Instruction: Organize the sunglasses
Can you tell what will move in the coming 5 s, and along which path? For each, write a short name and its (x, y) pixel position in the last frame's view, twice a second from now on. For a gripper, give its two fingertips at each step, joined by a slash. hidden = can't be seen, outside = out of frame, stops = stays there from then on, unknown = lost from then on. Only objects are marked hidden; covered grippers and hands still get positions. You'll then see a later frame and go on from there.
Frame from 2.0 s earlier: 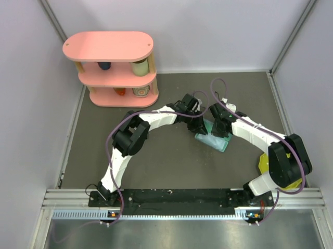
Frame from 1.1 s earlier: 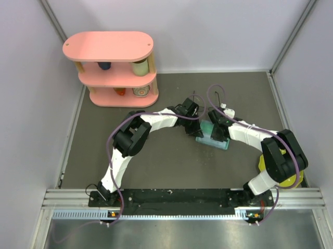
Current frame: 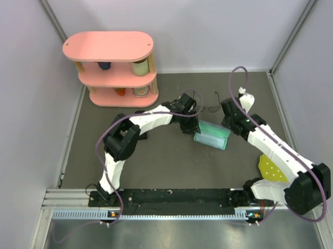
thin wire-framed glasses: (205, 105) (205, 105) (205, 105) (205, 105) (200, 98) (194, 94) (183, 99) (172, 104) (168, 104) (171, 95) (160, 92)
robot's left gripper: (194, 134)/(200, 133) (182, 126)/(187, 125) (167, 118)/(172, 117) (163, 116)/(167, 115) (156, 110)/(160, 109) (153, 84)/(157, 84) (158, 84)/(157, 90) (171, 103)/(169, 105) (174, 103)/(161, 122) (156, 74)/(161, 84) (129, 75)/(131, 75)
robot's right gripper: (227, 121)/(230, 123) (216, 102)/(223, 104) (217, 98)/(224, 98) (217, 103)/(218, 103) (217, 96)/(217, 96) (207, 88)/(207, 88) (193, 90)/(193, 90) (182, 92)/(182, 92) (179, 90)/(179, 90) (184, 82)/(184, 82) (173, 81)/(173, 81)

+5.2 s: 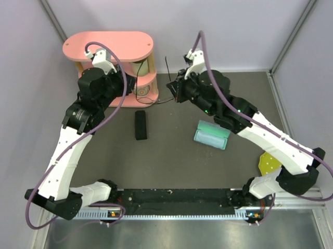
thin wire-framed glasses: (155, 92) (153, 93) (151, 94) (149, 97) (147, 101) (147, 98) (152, 83) (150, 79) (151, 79) (153, 79) (158, 81)
robot's left gripper: (133, 79)/(136, 78) (151, 91)/(155, 92) (119, 81)/(126, 80) (130, 89)/(137, 88) (145, 89)/(152, 91) (130, 82)/(148, 84) (117, 94)/(133, 86) (139, 92)/(147, 82) (148, 87)/(149, 85) (149, 86)/(149, 86) (153, 86)/(153, 86)
robot's right gripper: (168, 83)/(168, 83) (166, 87)/(166, 87) (166, 87)/(166, 87) (161, 91)/(161, 91) (160, 92)/(160, 92) (160, 90)/(160, 90) (163, 78)/(163, 78) (163, 74)/(163, 74) (162, 75)/(162, 75) (159, 85)/(159, 85) (156, 91)/(169, 84)

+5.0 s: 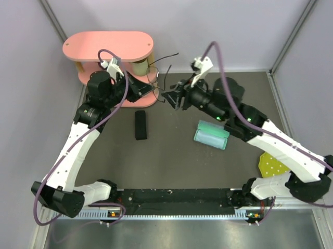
teal glasses case: (212, 135) (212, 135) (212, 135) (212, 135) (212, 135) (212, 135) (212, 135) (212, 135) (212, 135) (204, 138) (200, 139)
thin wire-framed glasses: (158, 81) (166, 85) (165, 92) (164, 98) (164, 98) (163, 97) (157, 104) (151, 110) (149, 110) (151, 112) (151, 114)
robot's left gripper: (154, 87)/(154, 87) (161, 88)/(161, 88) (161, 94)/(161, 94) (159, 98)/(159, 98) (160, 99)/(160, 99) (160, 97)/(160, 97) (150, 107)/(150, 107) (149, 112)/(149, 112) (147, 112)/(147, 112) (148, 114)/(148, 114) (148, 115)/(148, 115)
robot's right gripper: (163, 91)/(170, 86) (159, 101)/(159, 101) (176, 87)/(176, 87) (169, 72)/(169, 72) (154, 98)/(154, 98) (164, 83)/(165, 82) (191, 110)/(204, 103) (202, 120)/(211, 110) (210, 129)/(217, 121) (204, 126)/(205, 125) (203, 128)/(205, 127)

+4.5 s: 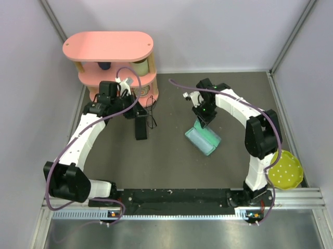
teal glasses case: (203, 138) (199, 140) (189, 139) stops
thin wire-framed glasses: (151, 113) (151, 114) (153, 122) (169, 129) (180, 135) (181, 134) (182, 135) (181, 135) (182, 136) (184, 137) (187, 139)
robot's left gripper: (148, 114)/(148, 114) (148, 115)/(148, 115) (150, 123)/(150, 123) (169, 137)/(169, 137) (178, 135)/(178, 135) (179, 134)/(179, 134) (179, 136)/(179, 136) (178, 137)/(179, 137) (179, 138)/(181, 138) (180, 139)/(184, 139) (179, 135)/(188, 135)
robot's right gripper: (204, 127)/(205, 126) (203, 128)/(204, 127) (196, 130)/(198, 131) (189, 129)/(200, 130) (197, 123)/(208, 126) (206, 125)/(218, 129) (211, 128)/(222, 132) (215, 131)/(226, 135) (216, 131)/(226, 135) (216, 131)/(226, 136) (209, 132)/(220, 136)

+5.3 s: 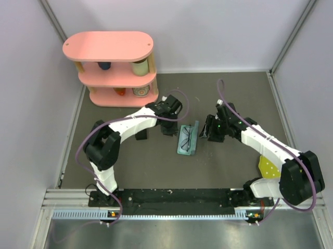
robot's left gripper: (173, 135)/(176, 135) (174, 142)/(175, 142) (176, 142)/(176, 142) (176, 142)/(176, 142) (175, 141)/(175, 141) (173, 139)/(173, 138) (173, 139)/(176, 138) (175, 141)/(178, 140) stops
robot's right gripper: (200, 136)/(208, 139) (195, 135)/(198, 136) (187, 133)/(192, 135) (183, 132)/(188, 134) (179, 134)/(185, 136) (180, 132)/(188, 134) (177, 134)/(190, 134) (179, 136)/(189, 136) (181, 135)/(190, 136) (184, 133)/(191, 136) (185, 133)/(191, 136)

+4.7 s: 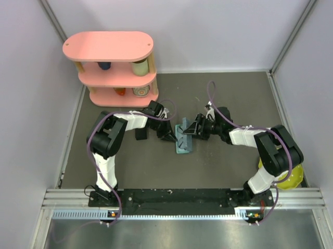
robot's left gripper: (176, 141)/(177, 141) (177, 141)/(177, 141) (177, 141)/(178, 141) (177, 141)/(178, 141) (176, 142)/(178, 140) (173, 140)/(178, 137) (169, 140)/(173, 138) (174, 142)/(175, 141) (176, 145)/(177, 145) stops
robot's right gripper: (184, 132)/(191, 136) (187, 134)/(193, 138) (190, 134)/(197, 138) (196, 134)/(202, 137) (201, 124)/(209, 127) (183, 128)/(186, 128) (186, 125)/(188, 125) (184, 132)/(188, 132) (187, 135)/(190, 135) (186, 135)/(188, 135) (187, 136)/(187, 136)

